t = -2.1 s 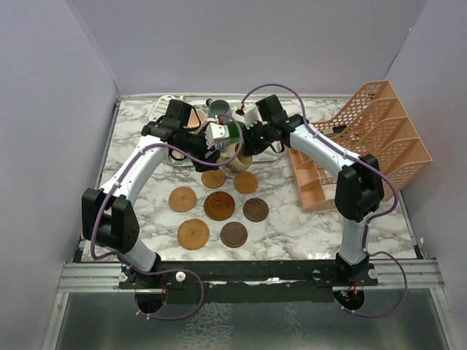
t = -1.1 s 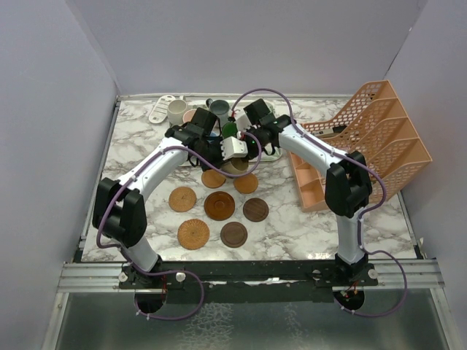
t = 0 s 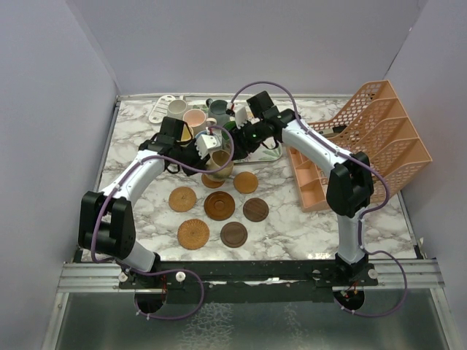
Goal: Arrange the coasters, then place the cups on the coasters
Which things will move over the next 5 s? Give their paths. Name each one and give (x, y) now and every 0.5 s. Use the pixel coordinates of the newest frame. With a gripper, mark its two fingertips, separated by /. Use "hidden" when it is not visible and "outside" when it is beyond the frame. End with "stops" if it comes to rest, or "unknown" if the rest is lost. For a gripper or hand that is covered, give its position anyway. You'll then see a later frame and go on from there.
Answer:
tan mug: (219, 166) (215, 168) (215, 168) (215, 169) (215, 170) (214, 171) stops
robot's left gripper: (205, 166)/(206, 170) (202, 171)/(204, 174) (202, 170)/(204, 173) (202, 173)/(204, 176) (202, 174)/(204, 178) (200, 175)/(202, 179) (198, 177)/(202, 182) (194, 161)/(201, 174) (168, 115)/(184, 127) (156, 107)/(170, 112) (160, 102)/(172, 105)
robot's right gripper: (232, 158)/(239, 152) (240, 150)/(247, 143) (242, 153)/(248, 147) (242, 155)/(249, 148) (242, 155)/(249, 149) (243, 156)/(249, 150) (244, 157)/(250, 150) (246, 155)/(253, 146) (268, 149)/(276, 140) (273, 154)/(281, 145) (279, 156)/(287, 148)

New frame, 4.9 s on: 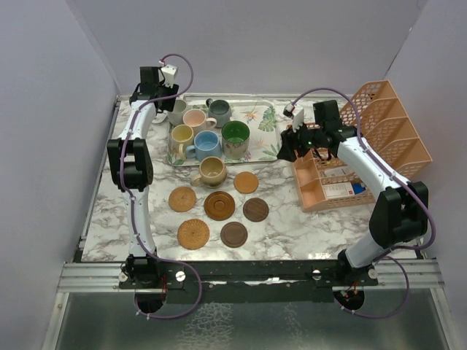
off-white mug: (177, 112) (177, 112) (175, 108) (166, 87) (222, 91) (251, 107) (261, 117) (265, 123) (274, 133) (276, 148) (263, 168)
robot's left gripper: (159, 101)/(172, 105) (166, 106)/(171, 107) (166, 105)/(167, 106) (152, 79)/(154, 79) (209, 87)/(211, 88) (238, 100)/(239, 100) (242, 103)/(243, 103) (251, 109)/(253, 110) (270, 115)/(274, 118) (229, 108)/(240, 120) (233, 125)/(234, 146)
robot's right gripper: (278, 156)/(286, 148) (282, 156)/(290, 149) (280, 150)/(288, 142) (270, 119)/(279, 111) (250, 104)/(260, 94) (253, 101)/(267, 93) (258, 106)/(270, 101) (267, 113)/(269, 113) (283, 125)/(285, 124) (280, 133)/(281, 131) (261, 155)/(261, 152)

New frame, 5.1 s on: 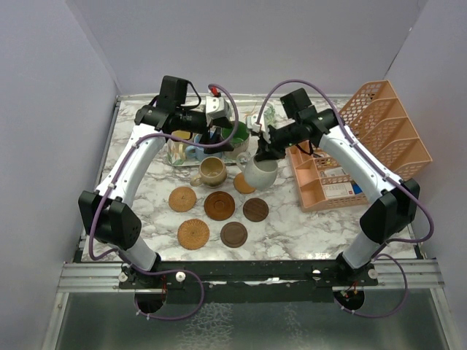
off-white mug: (260, 173) (256, 175) (255, 176) (243, 173) (219, 172) (189, 175) (181, 186) (182, 189) (185, 190) stops
robot's left gripper: (233, 127)/(235, 148) (240, 153)/(236, 173) (242, 167)/(241, 169) (231, 162)/(230, 166) (204, 165)/(204, 169) (174, 177)/(177, 180) (169, 191)/(172, 194) (171, 191)/(174, 194) (174, 195)/(177, 198) stops
robot's right gripper: (256, 158)/(256, 156) (248, 162)/(247, 159) (248, 163)/(248, 161) (245, 167)/(244, 153) (243, 161)/(246, 142) (260, 164)/(266, 148) (274, 169)/(282, 154) (278, 166)/(288, 152) (279, 166)/(289, 152) stops

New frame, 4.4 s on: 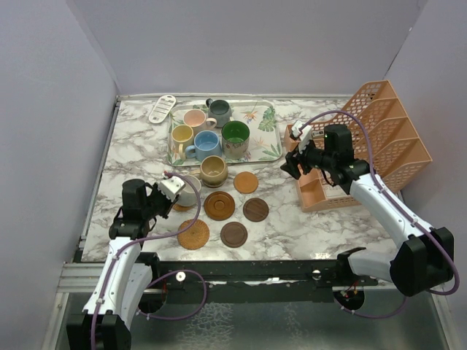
robot's left gripper: (175, 194)/(177, 197) (175, 194)/(178, 197) (174, 195)/(177, 197) (174, 194)/(176, 198) (172, 193)/(174, 197) (168, 194)/(170, 198) (165, 199)/(168, 204) (165, 200)/(169, 207) (166, 198)/(171, 205) stops

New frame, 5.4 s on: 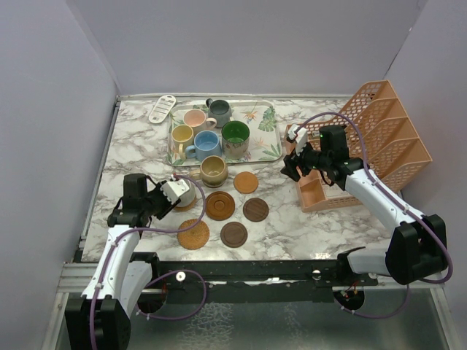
yellow mug: (182, 139) (182, 139) (182, 139) (182, 139) (182, 139) (182, 139) (182, 139) (183, 139) (183, 138) (177, 133) (189, 162)
robot's left gripper: (169, 197)/(174, 204) (171, 199)/(175, 207) (170, 196)/(175, 205) (166, 176)/(178, 192) (163, 140)/(181, 152) (163, 127)/(179, 130) (172, 125)/(184, 129) (175, 126)/(182, 130) (177, 128)/(179, 129) (165, 113)/(167, 114) (183, 153)/(185, 155)

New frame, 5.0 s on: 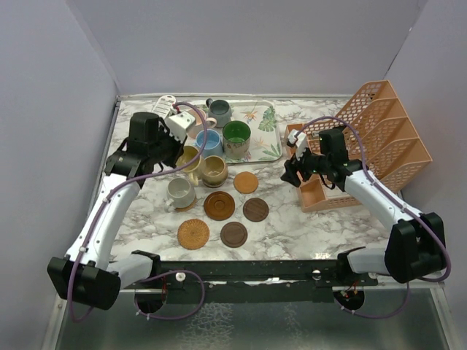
yellow mug: (189, 163) (199, 185) (211, 180) (217, 171) (223, 162) (230, 152) (234, 147) (238, 146) (259, 147) (256, 159) (221, 211)
robot's left gripper: (181, 150)/(183, 151) (192, 175)/(193, 176) (200, 172)/(202, 173) (208, 159)/(210, 160) (216, 148)/(218, 149) (221, 142)/(223, 143) (227, 134)/(229, 135) (232, 131)/(234, 132) (234, 125)/(243, 134) (189, 111)/(208, 124) (149, 106)/(177, 114)
robot's right gripper: (281, 177)/(290, 164) (267, 174)/(273, 160) (236, 186)/(238, 169) (228, 167)/(234, 153) (230, 149)/(240, 140) (235, 142)/(241, 137) (241, 135)/(244, 132) (244, 135)/(246, 134) (268, 137)/(270, 135) (261, 147)/(262, 145) (222, 193)/(223, 190)

